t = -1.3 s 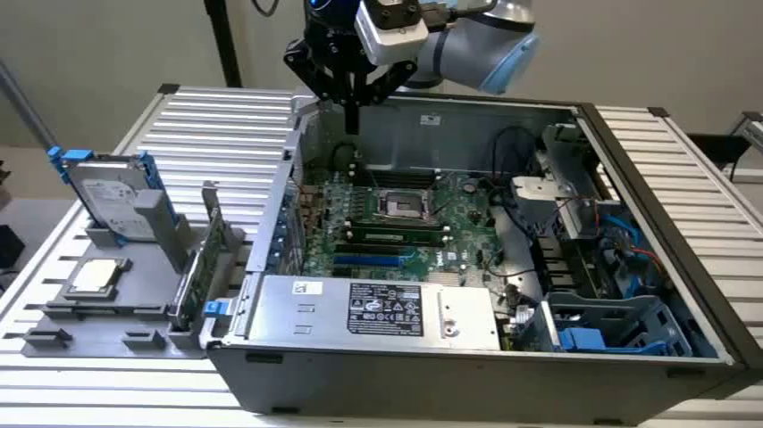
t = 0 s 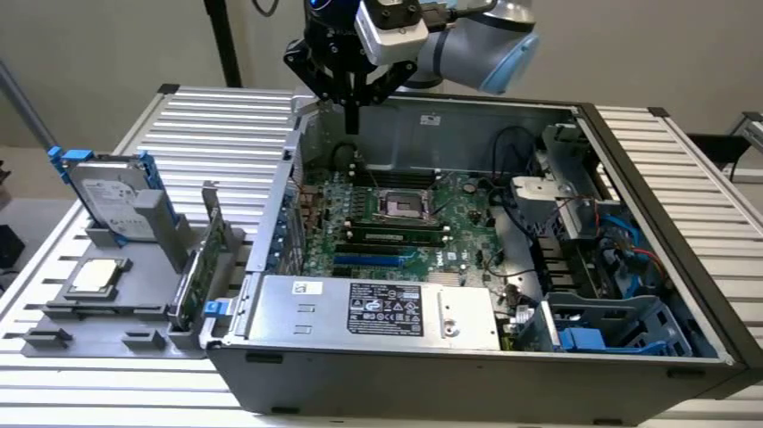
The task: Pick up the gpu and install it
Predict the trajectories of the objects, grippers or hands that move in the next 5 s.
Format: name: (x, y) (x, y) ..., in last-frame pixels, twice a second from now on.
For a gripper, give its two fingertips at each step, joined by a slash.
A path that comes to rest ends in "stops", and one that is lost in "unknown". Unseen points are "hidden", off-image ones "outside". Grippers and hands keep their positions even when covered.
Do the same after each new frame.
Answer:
gripper: (353, 132)/(353, 132) (349, 134)/(349, 134) (336, 139)/(336, 139) (322, 145)/(322, 145) (306, 150)/(306, 150) (289, 155)/(288, 155) (271, 160)/(271, 160) (253, 165)/(253, 165) (235, 170)/(234, 170) (216, 174)/(216, 174) (198, 178)/(197, 178)

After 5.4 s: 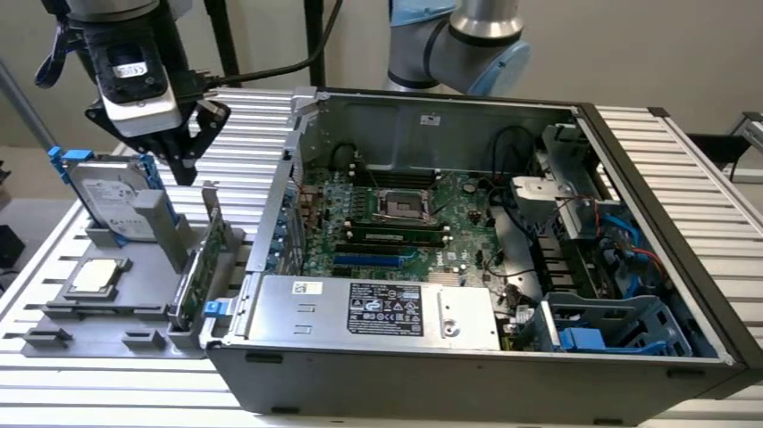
gripper: (190, 184)/(190, 184) (184, 196)/(183, 196) (179, 204)/(178, 204) (179, 204)/(178, 204) (179, 204)/(178, 204) (181, 204)/(176, 204) (191, 205)/(166, 203) (197, 208)/(161, 206) (200, 214)/(163, 212) (202, 220)/(166, 218) (203, 228)/(167, 226)

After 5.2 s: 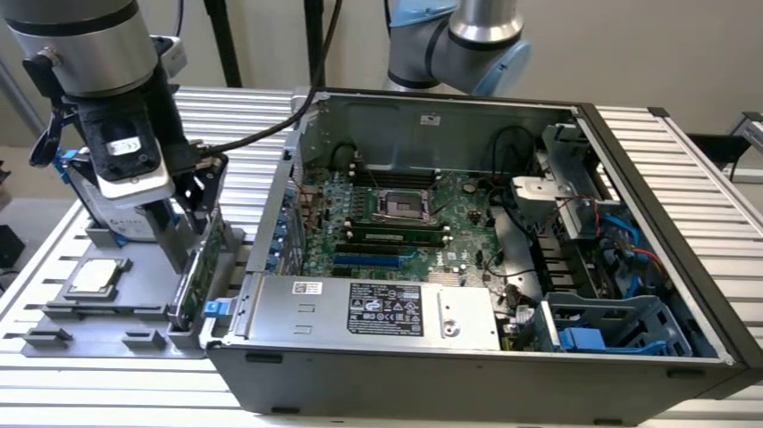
gripper: (203, 232)/(168, 230) (203, 242)/(168, 240) (205, 249)/(170, 247) (207, 254)/(173, 252) (208, 259)/(174, 257) (209, 263)/(176, 260) (212, 265)/(179, 263) stops

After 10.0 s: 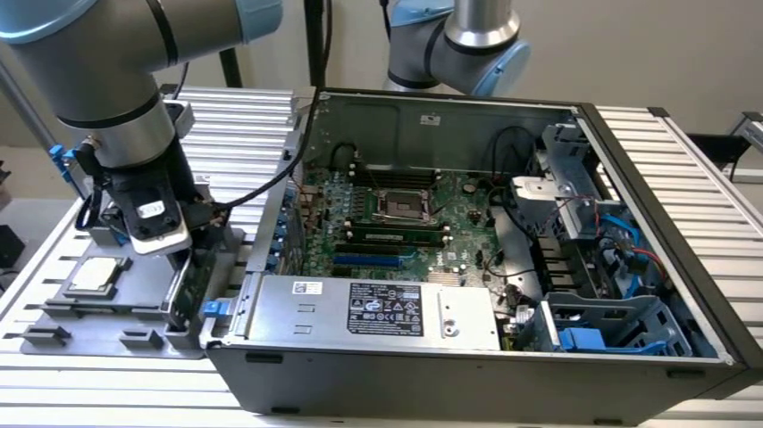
green graphics card: (193, 264) (189, 257) (185, 250) (180, 237) (175, 226) (177, 215) (184, 204) (201, 194) (217, 184) (234, 174) (251, 166)
gripper: (201, 264)/(187, 264) (198, 258)/(184, 257) (193, 246)/(178, 246) (187, 234)/(172, 233) (184, 220)/(168, 220) (185, 206)/(169, 205) (192, 190)/(175, 190) (203, 174)/(185, 173) (220, 156)/(202, 155) (242, 145)/(223, 144) (267, 145)/(248, 144)

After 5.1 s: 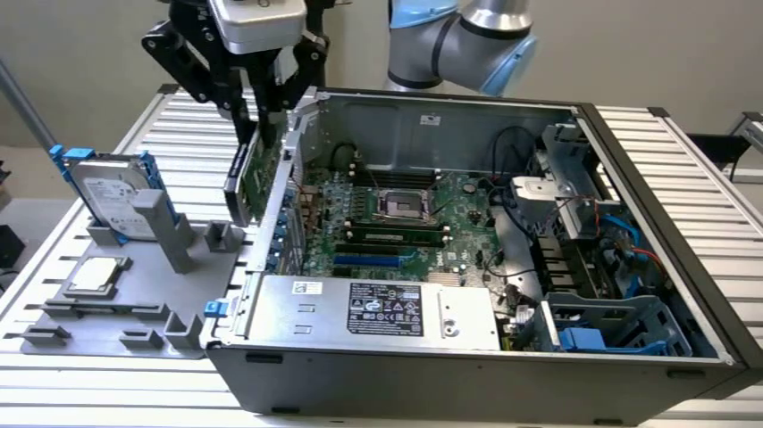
green graphics card: (255, 165) (278, 168) (303, 171) (329, 176) (352, 180) (376, 184) (393, 187) (407, 190) (421, 192) (435, 195) (442, 196)
gripper: (272, 145)/(253, 144) (297, 145)/(279, 144) (323, 149)/(305, 148) (348, 155)/(330, 154) (371, 162)/(354, 161) (390, 166)/(373, 165) (404, 169)/(388, 169) (413, 173)/(397, 172) (427, 176)/(411, 175) (441, 179)/(426, 178) (450, 180)/(435, 179)

